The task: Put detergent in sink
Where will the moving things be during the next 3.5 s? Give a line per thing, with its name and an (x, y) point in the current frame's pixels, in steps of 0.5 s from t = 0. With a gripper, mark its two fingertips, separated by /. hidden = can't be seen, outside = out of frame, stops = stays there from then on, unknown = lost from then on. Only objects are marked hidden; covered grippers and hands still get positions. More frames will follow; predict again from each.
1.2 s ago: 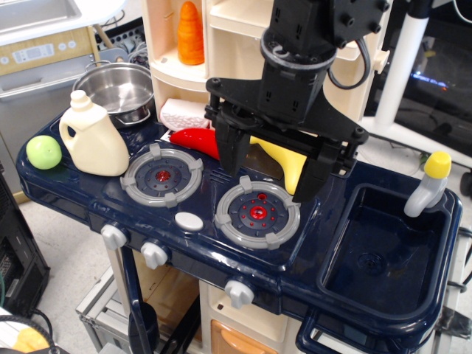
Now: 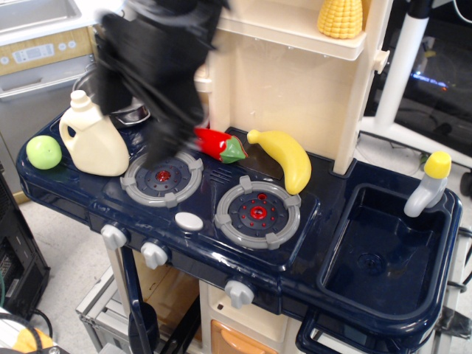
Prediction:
cream detergent bottle: (94, 139) (94, 139) (94, 139) (93, 141) (92, 145) (159, 161) (271, 184) (361, 203)
black robot gripper: (108, 112)/(151, 165) (70, 78)/(84, 114) (77, 81)/(82, 105) (83, 96)/(88, 121) (89, 108)/(96, 136) (155, 128)/(174, 154) (262, 155)/(298, 174) (347, 176)/(398, 190)

